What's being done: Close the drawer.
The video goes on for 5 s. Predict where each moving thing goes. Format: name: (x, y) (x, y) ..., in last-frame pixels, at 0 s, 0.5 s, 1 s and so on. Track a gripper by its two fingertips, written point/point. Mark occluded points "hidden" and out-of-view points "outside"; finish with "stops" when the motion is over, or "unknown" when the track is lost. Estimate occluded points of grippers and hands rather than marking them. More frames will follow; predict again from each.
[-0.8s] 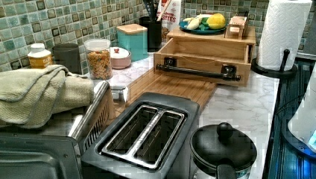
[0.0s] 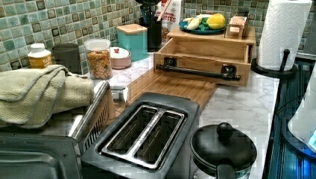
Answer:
wooden drawer with black handle: (204, 59) (204, 59) (204, 59) (204, 59) (204, 59) (204, 59) (204, 59) (205, 56) (209, 49) (211, 44) (211, 44)
black robot gripper: (153, 22)/(155, 20) (154, 45)/(156, 43) (159, 67)/(161, 65) (174, 85)/(176, 83) (184, 88)/(185, 86) (190, 87)/(191, 85) (190, 83)/(191, 81) (192, 76)/(193, 74) (197, 67)/(198, 65) (201, 59)/(202, 57) (200, 59)/(201, 57)

